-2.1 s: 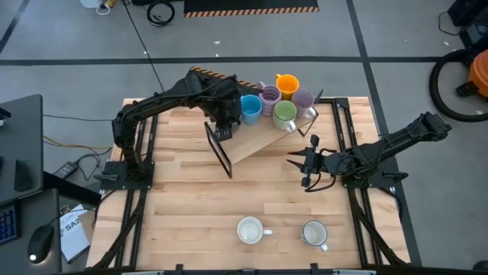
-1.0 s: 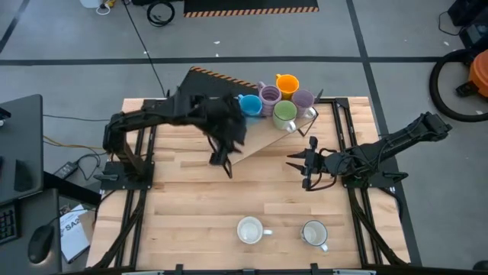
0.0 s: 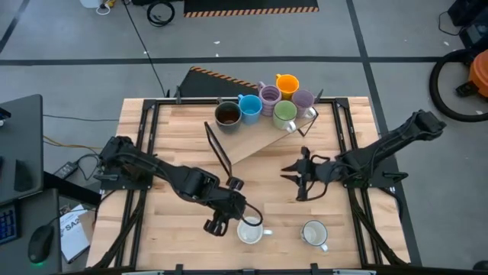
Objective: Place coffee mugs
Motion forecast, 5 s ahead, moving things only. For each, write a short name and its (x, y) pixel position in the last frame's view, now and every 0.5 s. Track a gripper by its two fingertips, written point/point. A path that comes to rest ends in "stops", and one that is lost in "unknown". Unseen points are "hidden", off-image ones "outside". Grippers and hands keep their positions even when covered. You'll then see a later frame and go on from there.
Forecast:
robot's left gripper: (239, 210)/(235, 218) (235, 217)/(231, 224) (229, 213)/(226, 220) (223, 203)/(221, 210) (221, 197)/(218, 205) (221, 195)/(219, 203) (221, 195)/(219, 203) (222, 195)/(219, 203) (225, 189)/(221, 197) (222, 173)/(219, 181) (223, 167)/(221, 175)
robot's right gripper: (281, 175)/(281, 170) (277, 197)/(277, 192) (296, 219)/(295, 210) (304, 241)/(304, 229) (316, 250)/(316, 238) (316, 248)/(316, 239) (317, 238)/(316, 236) (306, 213)/(306, 211) (292, 188)/(291, 186) (279, 163)/(278, 161) (273, 153)/(272, 152)

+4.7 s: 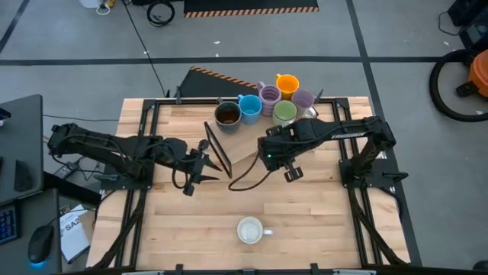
robot's right gripper: (277, 159)/(276, 157) (271, 146)/(270, 145) (271, 140)/(270, 138) (271, 139)/(269, 136) (269, 136)/(267, 131) (268, 136)/(267, 131) (269, 136)/(267, 128) (269, 137)/(267, 127) (270, 135)/(269, 125) (263, 154)/(261, 143) (259, 194)/(255, 183)

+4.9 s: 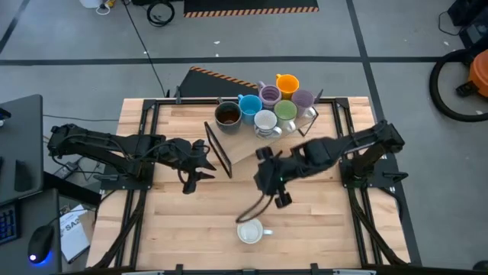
pale blue mug with white interior: (251, 230) (251, 230) (251, 230) (252, 230) (254, 222) (257, 202) (258, 189) hidden hidden (247, 144) (246, 142)
robot's right gripper: (258, 187)/(254, 176) (258, 214)/(254, 203) (257, 238)/(252, 227) (261, 245)/(255, 236) (260, 234)/(258, 231) (264, 217)/(263, 215) (263, 198)/(262, 196) (261, 190)/(261, 187) (253, 174)/(253, 172) (246, 158)/(246, 155) (244, 154)/(244, 151)

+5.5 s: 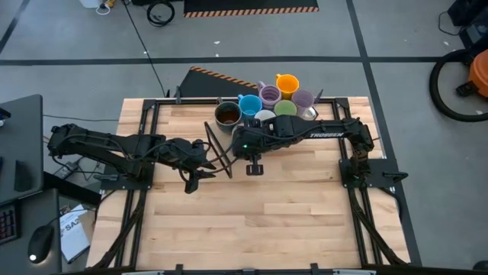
robot's left gripper: (216, 169)/(216, 177) (216, 171)/(216, 178) (216, 171)/(216, 178) (216, 171)/(216, 178) (218, 171)/(217, 178) (209, 169)/(207, 176) (199, 161)/(197, 169) (194, 158)/(193, 165) (194, 157)/(193, 165) (197, 158)/(195, 165) (191, 160)/(189, 168)
robot's right gripper: (242, 153)/(242, 149) (240, 152)/(240, 144) (239, 150)/(239, 142) (239, 151)/(239, 143) (242, 144)/(242, 136) (255, 145)/(256, 136) (272, 143)/(274, 134) (296, 135)/(298, 127) (315, 147)/(314, 138) (327, 154)/(324, 145) (332, 156)/(329, 148)

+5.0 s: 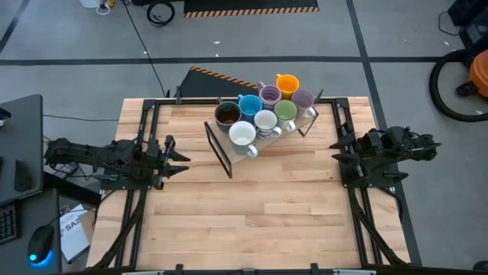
robot's right gripper: (332, 156)/(329, 148) (325, 159)/(322, 151) (317, 158)/(315, 150) (308, 157)/(307, 150) stops

